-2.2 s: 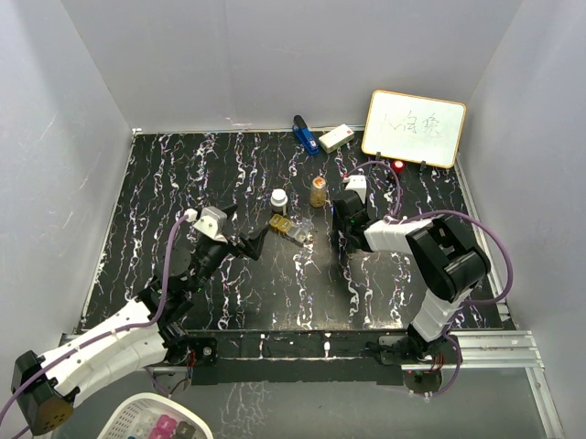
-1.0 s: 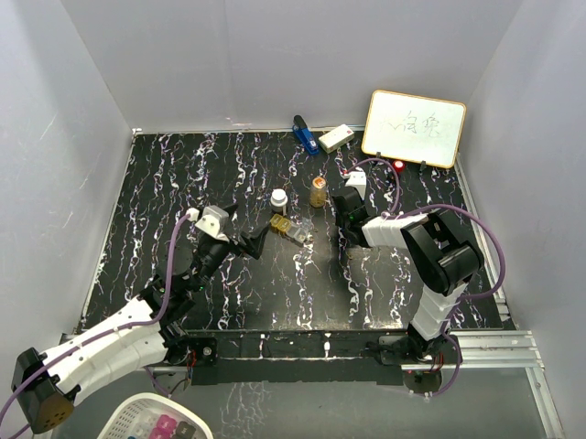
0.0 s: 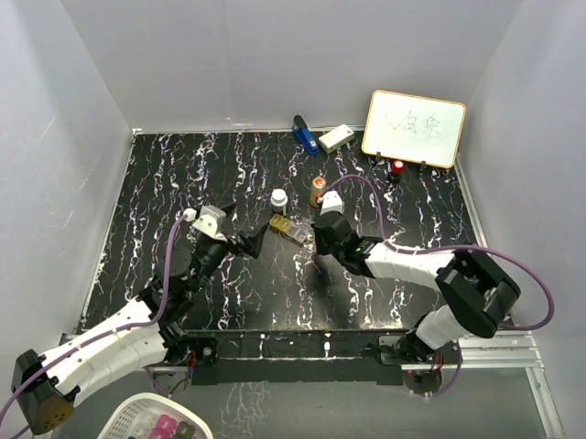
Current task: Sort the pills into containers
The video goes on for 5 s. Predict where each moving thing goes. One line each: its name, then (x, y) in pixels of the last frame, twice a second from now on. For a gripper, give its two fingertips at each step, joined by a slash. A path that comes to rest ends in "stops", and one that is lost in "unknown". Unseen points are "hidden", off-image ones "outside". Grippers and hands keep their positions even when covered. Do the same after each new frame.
robot's right gripper: (316, 238)/(319, 237) (309, 237)/(311, 236) (303, 233)/(305, 232) (299, 231)/(306, 229) (298, 223)/(303, 222) (312, 235)/(318, 233) (315, 235)/(323, 233) (311, 227)/(319, 225) (313, 226)/(321, 225) (313, 226)/(317, 226) (313, 225)/(316, 224)

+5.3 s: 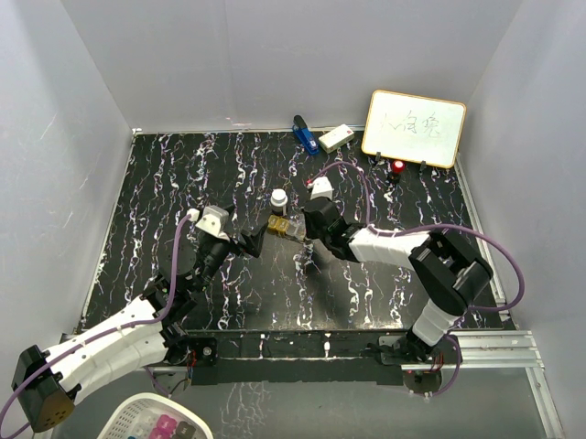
robot's right gripper: (307, 222)/(310, 221) (303, 226)/(306, 226) (299, 227)/(305, 226) (297, 225)/(304, 223) (307, 231)/(311, 229) (305, 239)/(317, 235) (304, 239)/(315, 235) (302, 236)/(309, 234) (304, 235)/(307, 234) (307, 231)/(309, 230) (302, 224)/(305, 223)

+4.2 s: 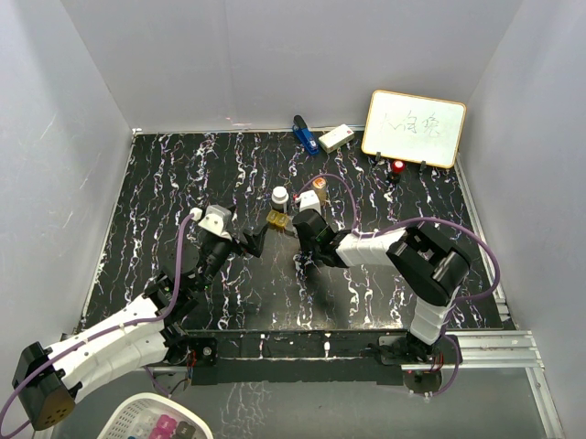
robot's right gripper: (305, 235)/(307, 234) (307, 225)/(309, 224) (300, 224)/(302, 223) (296, 224)/(304, 221) (302, 214)/(310, 212) (337, 247)/(345, 246) (345, 254)/(353, 254) (348, 258)/(356, 258) (347, 255)/(354, 255) (349, 255)/(352, 255) (343, 249)/(346, 249)

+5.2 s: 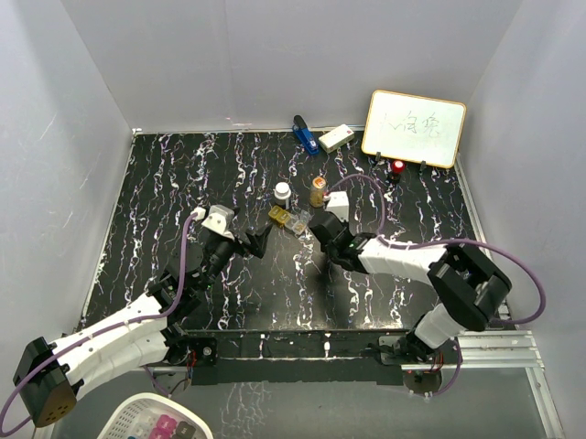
robot's left gripper: (240, 207)/(272, 222) (237, 208)/(269, 221) (236, 208)/(268, 222) (237, 209)/(269, 222) (236, 209)/(269, 222) (237, 209)/(269, 222) (236, 209)/(269, 222) (236, 209)/(269, 222) (238, 209)/(270, 223) (237, 214)/(269, 223) (228, 211)/(259, 215)
robot's right gripper: (328, 237)/(331, 236) (301, 222)/(303, 221) (298, 221)/(302, 220) (295, 217)/(300, 216) (298, 208)/(303, 207) (311, 201)/(315, 201) (309, 201)/(312, 200) (303, 203)/(306, 202) stops

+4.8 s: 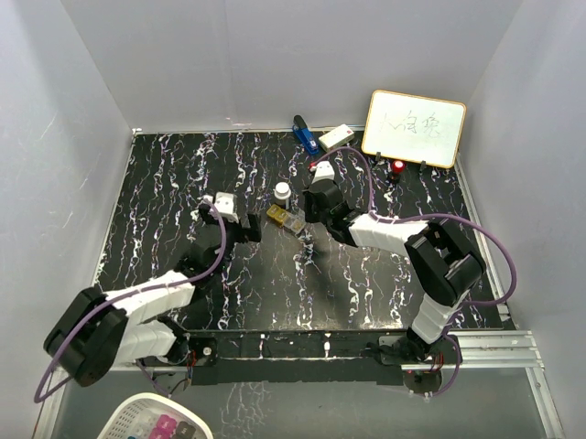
robot's left gripper: (228, 209)/(260, 213) (241, 205)/(270, 210) (248, 200)/(273, 206) (252, 205)/(277, 212) stops
robot's right gripper: (304, 207)/(307, 206) (306, 203)/(309, 202) (307, 202)/(309, 202) (308, 202)/(311, 202) (308, 206)/(311, 205) (303, 207)/(306, 207) (299, 213)/(301, 212) (298, 222)/(301, 222) (298, 225)/(300, 224) (297, 217)/(300, 216) (290, 223)/(292, 222)

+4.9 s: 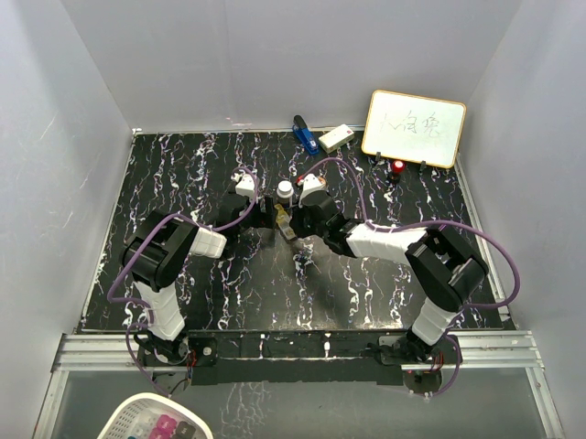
robot's right gripper: (290, 223)/(292, 222) (290, 224)/(292, 224) (291, 236)/(293, 236) (297, 232)/(299, 231) (298, 218)/(306, 216) (297, 218)/(303, 216) (292, 221)/(297, 220) (289, 225)/(293, 224) (285, 225)/(289, 224) (285, 223)/(288, 222) (288, 227)/(291, 226)

